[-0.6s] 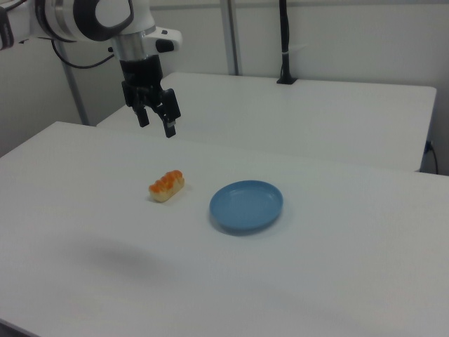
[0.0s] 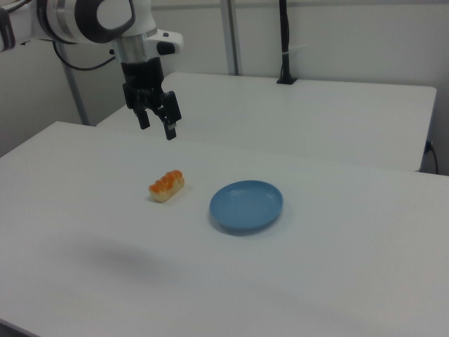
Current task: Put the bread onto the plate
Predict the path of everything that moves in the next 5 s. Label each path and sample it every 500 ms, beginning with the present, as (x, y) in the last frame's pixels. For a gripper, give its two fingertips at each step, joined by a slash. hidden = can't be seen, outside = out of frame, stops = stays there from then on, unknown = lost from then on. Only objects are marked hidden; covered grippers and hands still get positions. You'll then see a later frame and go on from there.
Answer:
orange-topped bread roll: (167, 186) (167, 186) (167, 186) (167, 186) (167, 186) (167, 186) (167, 186) (170, 186) (197, 186) (223, 186) (241, 190)
gripper: (173, 137)/(148, 128) (172, 137)/(148, 128) (171, 141)/(147, 132) (169, 143)/(145, 134) (168, 143)/(144, 134) (163, 145)/(139, 137) (167, 160)/(146, 152) (175, 186)/(155, 178) (177, 187)/(165, 182) (199, 168)/(191, 164) (259, 204)/(248, 199)

